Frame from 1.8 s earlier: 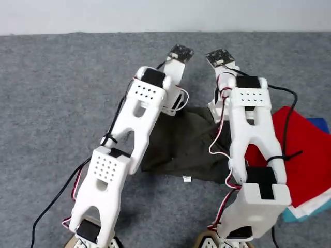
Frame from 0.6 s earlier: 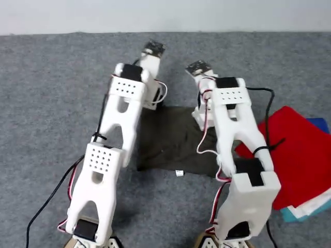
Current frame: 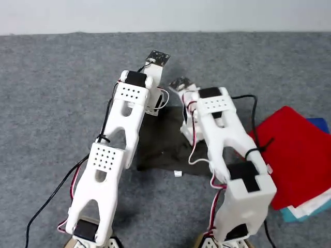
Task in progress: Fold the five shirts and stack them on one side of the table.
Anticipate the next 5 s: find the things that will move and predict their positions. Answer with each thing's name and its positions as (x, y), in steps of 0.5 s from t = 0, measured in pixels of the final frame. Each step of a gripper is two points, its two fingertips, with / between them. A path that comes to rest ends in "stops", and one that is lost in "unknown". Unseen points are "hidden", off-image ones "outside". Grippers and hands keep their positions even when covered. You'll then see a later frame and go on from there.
left gripper: (151, 119)/(145, 118) (151, 119)/(145, 118) (151, 119)/(145, 118) (151, 119)/(145, 118) (151, 119)/(145, 118) (151, 119)/(145, 118) (151, 119)/(145, 118) (160, 105)/(148, 105) (142, 91)/(129, 91) (141, 92)/(128, 92) (141, 94)/(128, 94)
right gripper: (195, 149)/(200, 147) (207, 162)/(212, 160) (206, 156)/(212, 154) (190, 147)/(195, 145) (201, 158)/(207, 156) (218, 163)/(223, 161) (208, 139)/(215, 137) (202, 118)/(215, 115) (203, 125)/(217, 120) (198, 133)/(212, 128) (199, 133)/(206, 130)

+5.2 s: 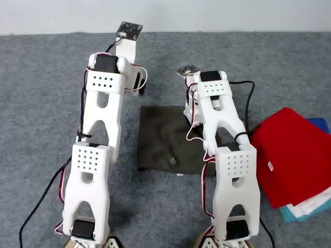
dark olive shirt: (178, 140) (181, 132) (251, 121) (267, 131) (283, 141) (295, 149) stops
left gripper: (141, 96)/(128, 95) (141, 102)/(128, 100) (141, 102)/(128, 100) (141, 102)/(128, 100) (141, 102)/(128, 100) (141, 104)/(128, 102) (139, 117)/(126, 113) (134, 143)/(121, 140) (128, 167)/(115, 163) (125, 170)/(116, 167) (124, 170)/(117, 168)
right gripper: (199, 132)/(204, 130) (198, 117)/(203, 115) (261, 108)/(266, 109) outside outside outside outside (240, 151)/(248, 150) (209, 178)/(216, 174) (206, 184)/(213, 180) (206, 184)/(213, 180)

